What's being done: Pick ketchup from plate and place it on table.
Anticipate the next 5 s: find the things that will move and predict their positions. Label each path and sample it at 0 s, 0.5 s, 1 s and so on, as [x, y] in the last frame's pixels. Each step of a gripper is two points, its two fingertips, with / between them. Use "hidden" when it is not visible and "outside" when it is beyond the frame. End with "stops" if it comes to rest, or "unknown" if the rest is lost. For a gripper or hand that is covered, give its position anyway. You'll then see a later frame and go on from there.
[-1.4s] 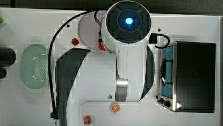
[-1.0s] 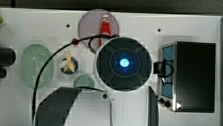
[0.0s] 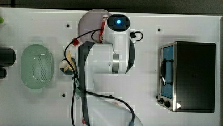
red ketchup bottle: [105, 34] hidden hidden [105, 34] [105, 33] [107, 32] hidden hidden hidden [126, 43] [122, 58]
gripper: [120, 61]/[103, 55] [115, 51]/[99, 48] [113, 40]/[98, 39] [113, 46]/[99, 45] [114, 45]/[100, 44] [114, 44]/[105, 44] [114, 43]/[104, 43] [115, 34]/[102, 32] [128, 44]/[114, 39] [127, 65]/[116, 60] [123, 77]/[113, 72]

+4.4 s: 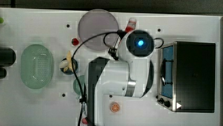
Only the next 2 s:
red ketchup bottle: [127, 39] [122, 58] hidden hidden hidden
gripper: [129, 61]/[117, 56] [124, 76]/[113, 71] [124, 78]/[112, 73] [124, 74]/[110, 68] [127, 56]/[111, 47]

